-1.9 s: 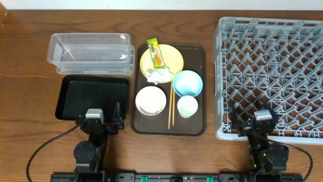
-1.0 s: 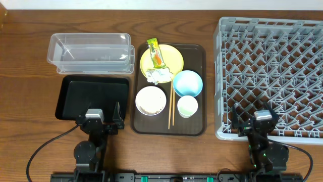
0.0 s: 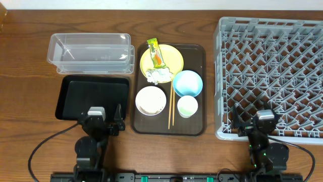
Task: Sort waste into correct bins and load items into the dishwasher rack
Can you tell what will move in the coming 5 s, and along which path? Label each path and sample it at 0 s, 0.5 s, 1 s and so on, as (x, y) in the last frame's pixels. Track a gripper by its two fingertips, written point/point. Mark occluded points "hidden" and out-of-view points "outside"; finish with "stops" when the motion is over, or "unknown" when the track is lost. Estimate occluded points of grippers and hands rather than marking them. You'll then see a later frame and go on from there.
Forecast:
crumpled white napkin: (159, 76) (159, 76) (159, 76) (159, 76) (159, 76) (159, 76) (159, 75) (151, 59) (122, 54) hidden hidden
robot's left gripper: (94, 105)/(120, 106) (95, 98)/(120, 97) (102, 99)/(126, 97) (112, 70)/(135, 70) (141, 62)/(160, 66) (146, 72)/(159, 75) (152, 73)/(153, 74) (146, 61)/(146, 61) (105, 45)/(113, 44) (126, 38)/(136, 38) (151, 47)/(165, 50)
robot's right gripper: (235, 105)/(263, 102) (239, 92)/(267, 90) (234, 85)/(261, 83) stops

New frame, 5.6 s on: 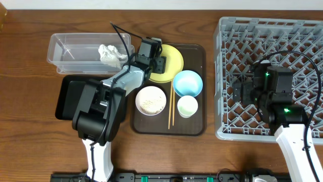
green and orange snack wrapper: hidden (155, 52) (141, 33) (108, 55) (114, 59) (113, 60) (113, 60) (113, 60) (113, 60) hidden (113, 60)
white bowl: (151, 101) (151, 101) (151, 101) (151, 101) (151, 101) (151, 101) (151, 101) (150, 96) (146, 91) (119, 85) (114, 88)
rice: (151, 104) (151, 104) (151, 104) (151, 104) (151, 104) (151, 104) (151, 104) (150, 99) hidden (117, 89) (109, 94)
robot's left gripper: (150, 59)/(164, 61) (156, 63)/(156, 63) (143, 41)/(144, 41) (106, 49)/(108, 47) (103, 53)/(115, 44) (143, 77)/(157, 78) (159, 93)/(170, 96) (164, 98)/(165, 99) (164, 91)/(165, 91) (129, 80)/(130, 80) (117, 79)/(117, 78)

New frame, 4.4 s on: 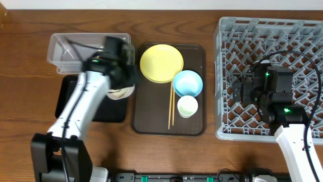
white bowl: (119, 84) (115, 89) (108, 81) (109, 83) (108, 83) (107, 78) (110, 78) (140, 87) (147, 93) (147, 95) (148, 95)
rice: (119, 88) (110, 94) (105, 97) stops
robot's left gripper: (133, 80)/(133, 80) (119, 80)/(119, 80) (105, 72)/(105, 71) (104, 71)/(104, 71) (104, 73)/(104, 73) (102, 68)/(102, 67) (106, 67)/(106, 67) (150, 78)/(151, 77) (162, 93)/(162, 93) (159, 96)/(163, 97) (161, 87)/(171, 89)

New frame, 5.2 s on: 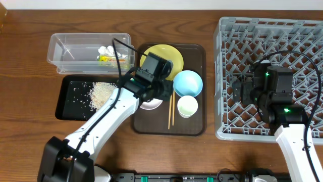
pale green cup: (187, 107) (186, 106) (181, 94) (176, 59) (190, 69) (192, 70) (192, 70) (192, 71) (191, 72) (205, 73) (224, 75)
robot's left gripper: (164, 89)/(174, 91) (176, 102)/(182, 104) (173, 96)/(174, 96) (169, 58)/(170, 58) (186, 72)/(187, 72) (187, 73)/(187, 73) (187, 73)/(187, 73) (187, 73)/(187, 73) (186, 74)/(188, 72) (169, 78)/(175, 76) (141, 72)/(148, 71)
robot's right gripper: (233, 85)/(260, 83) (233, 85)/(260, 83) (233, 82)/(260, 80) (208, 81)/(226, 70) (194, 86)/(202, 67) (194, 82)/(201, 62) (193, 83)/(198, 63) (192, 82)/(195, 66) (192, 81)/(195, 68) (194, 80)/(199, 70) (213, 74)/(223, 68)

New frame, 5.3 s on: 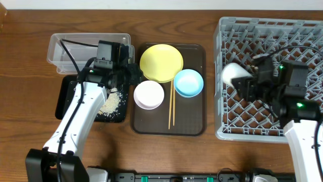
pale green cup: (236, 76) (262, 83) (264, 94) (265, 103) (264, 106) (263, 108) hidden hidden hidden hidden (263, 108)
light blue bowl: (188, 83) (188, 83) (188, 83) (188, 83) (188, 83) (188, 83) (187, 83) (186, 84) (184, 85) (194, 71) (228, 35)
robot's left gripper: (134, 75)/(143, 74) (134, 74)/(142, 73) (134, 74)/(142, 74) (134, 75)/(142, 74) (133, 75)/(143, 74) (123, 83)/(135, 81) (104, 89)/(117, 84) stops
robot's right gripper: (234, 81)/(247, 79) (266, 88)/(282, 91) (262, 99)/(278, 103) (261, 102)/(276, 106) (254, 96)/(281, 105) (241, 66)/(262, 68) (196, 66)/(214, 57) (187, 78)/(200, 70) (193, 78)/(195, 78) (205, 63)/(205, 63) (252, 20)/(252, 20)

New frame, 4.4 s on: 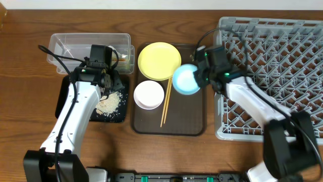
light blue bowl: (187, 79) (221, 36) (258, 29) (250, 31) (247, 30) (243, 30) (238, 28) (238, 28) (241, 29) (240, 33) (237, 38)
robot's right gripper: (199, 70)/(199, 70) (241, 28)/(241, 28) (271, 21)/(271, 21) (260, 26)/(260, 26) (258, 23)/(258, 23) (255, 27)/(255, 27) (247, 28)/(247, 28) (260, 22)/(260, 22) (257, 23)/(257, 23) (251, 32)/(251, 32) (243, 52)/(248, 51)

